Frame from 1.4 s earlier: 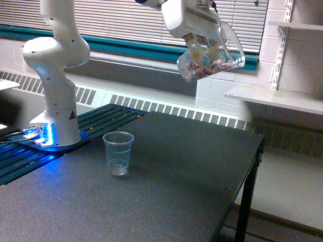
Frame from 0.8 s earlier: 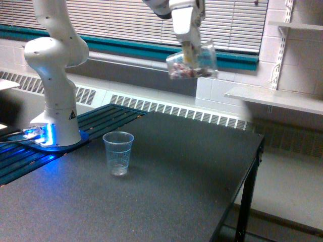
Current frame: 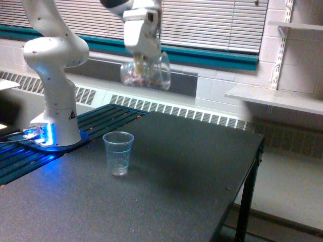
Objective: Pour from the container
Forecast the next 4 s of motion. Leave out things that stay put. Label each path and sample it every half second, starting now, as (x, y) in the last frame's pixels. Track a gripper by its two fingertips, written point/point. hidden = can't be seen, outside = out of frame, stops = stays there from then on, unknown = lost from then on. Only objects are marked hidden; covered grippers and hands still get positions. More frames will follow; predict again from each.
clear plastic container: (147, 72) (129, 95) (120, 95) (111, 100) (104, 103) (98, 105) (99, 107) (100, 108) (100, 109)
red and white beads: (138, 80) (123, 102) (114, 101) (105, 106) (99, 110) (95, 111) (107, 133) (118, 155) (125, 168)
clear plastic cup: (119, 153) (119, 153) (119, 153) (119, 153) (119, 153) (119, 153) (121, 154) (124, 154) (125, 155)
gripper: (148, 75)/(149, 76) (129, 98)/(130, 98) (121, 98)/(122, 98) (110, 103)/(111, 104) (105, 105)/(106, 105) (99, 106)/(100, 106) (96, 108)/(97, 109) (99, 110)/(99, 111) (101, 110)/(101, 111)

